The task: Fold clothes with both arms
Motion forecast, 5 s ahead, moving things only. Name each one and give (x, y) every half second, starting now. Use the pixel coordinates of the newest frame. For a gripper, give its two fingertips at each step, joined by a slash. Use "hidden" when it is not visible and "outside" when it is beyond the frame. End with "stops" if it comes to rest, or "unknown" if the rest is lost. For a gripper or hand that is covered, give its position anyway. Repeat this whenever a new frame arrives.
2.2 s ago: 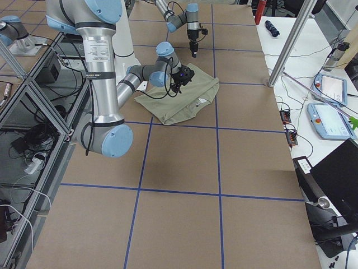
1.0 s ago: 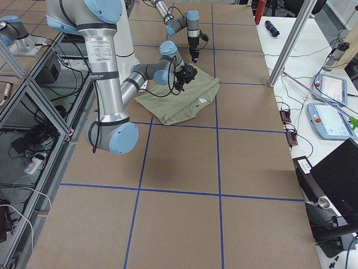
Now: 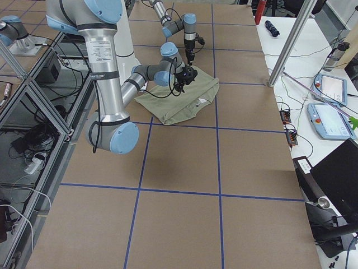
olive green shirt: (180, 95) (185, 91) (194, 86) (201, 85) (205, 85) stops
robot's left gripper: (189, 64)/(191, 66) (191, 64)/(191, 64) (210, 58)/(210, 58) (234, 65)/(234, 65) (238, 67)/(238, 67) (236, 60)/(238, 62) (231, 57)/(233, 59) stops
robot's right gripper: (193, 81)/(184, 92) (193, 82)/(184, 93) (195, 80)/(186, 90) (195, 79)/(186, 90) (193, 78)/(185, 89) (187, 77)/(180, 87) (176, 80)/(173, 90) (172, 85)/(173, 87) (171, 85)/(172, 88) (171, 87)/(171, 88) (173, 88)/(173, 88)

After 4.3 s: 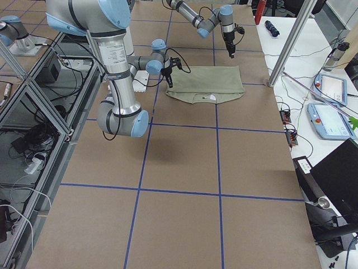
robot's left gripper: (231, 57)/(232, 59) (231, 57)/(232, 58) (231, 56)/(233, 58) (231, 55)/(233, 56) (231, 55)/(232, 56) (231, 54)/(232, 56) (231, 52)/(232, 53) (229, 45)/(230, 46) (228, 44)/(230, 45) stops
robot's right gripper: (171, 86)/(171, 88) (172, 87)/(172, 87) (173, 92)/(173, 92) (169, 97)/(169, 97) (169, 97)/(169, 97) (169, 94)/(168, 97) (182, 90)/(182, 94) (206, 83)/(207, 91) (218, 87)/(220, 95) (220, 90)/(222, 98) (223, 96)/(225, 105)

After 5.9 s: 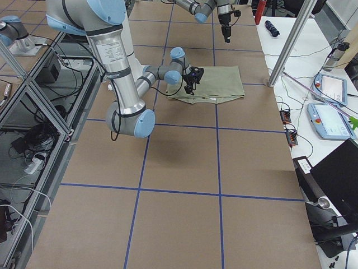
robot's left gripper: (226, 43)/(228, 43) (226, 43)/(228, 44) (226, 43)/(228, 44) (226, 43)/(228, 44) (226, 43)/(228, 44) (225, 44)/(227, 45) (202, 55)/(205, 55) (180, 63)/(184, 64) (170, 64)/(173, 66) (167, 65)/(170, 67) (165, 66)/(169, 68)
robot's right gripper: (199, 85)/(194, 95) (184, 84)/(177, 93) (179, 88)/(171, 97) (178, 91)/(171, 98) (175, 94)/(172, 97) (173, 94)/(172, 95) (172, 92)/(172, 93) stops

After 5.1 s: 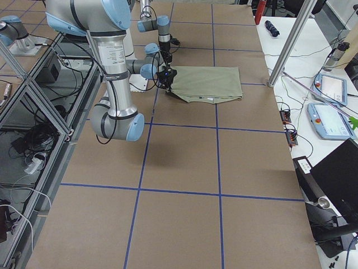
robot's left gripper: (165, 66)/(169, 68) (166, 67)/(169, 69) (168, 68)/(168, 68) (166, 62)/(166, 62) (161, 55)/(161, 55) (186, 50)/(186, 50) (209, 53)/(209, 53) (216, 57)/(216, 57) (221, 60)/(222, 60) (226, 57)/(228, 58) (226, 50)/(228, 51)
robot's right gripper: (171, 91)/(170, 91) (171, 90)/(170, 91) (171, 90)/(170, 90) (169, 88)/(168, 88) (164, 79)/(163, 79) (179, 74)/(179, 75) (202, 79)/(201, 79) (215, 84)/(215, 85) (226, 91)/(225, 93) (244, 97)/(240, 106) (246, 98)/(242, 110)

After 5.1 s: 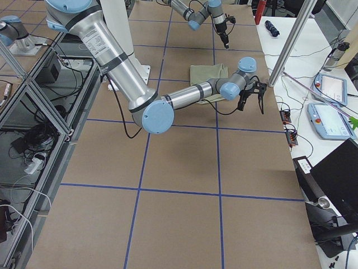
robot's left gripper: (226, 47)/(227, 48) (226, 31)/(226, 32) (229, 10)/(228, 13) outside outside outside outside outside/(207, 2) outside/(207, 3) outside/(205, 3) outside/(205, 2)
robot's right gripper: (246, 98)/(241, 110) (240, 116)/(237, 130) (238, 144)/(240, 160) (234, 158)/(237, 177) (233, 160)/(236, 179) (235, 157)/(238, 175) (233, 159)/(235, 177) (228, 156)/(230, 174) (227, 154)/(229, 172) (228, 154)/(230, 171) (226, 157)/(228, 174)

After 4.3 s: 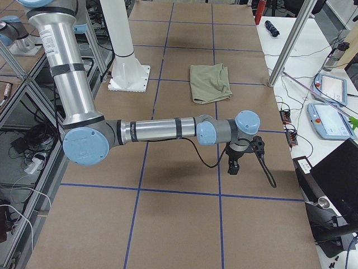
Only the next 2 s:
robot's right gripper: (228, 154)/(230, 172) (227, 154)/(230, 172) (223, 161)/(224, 179) (220, 163)/(221, 181) (219, 163)/(220, 181)

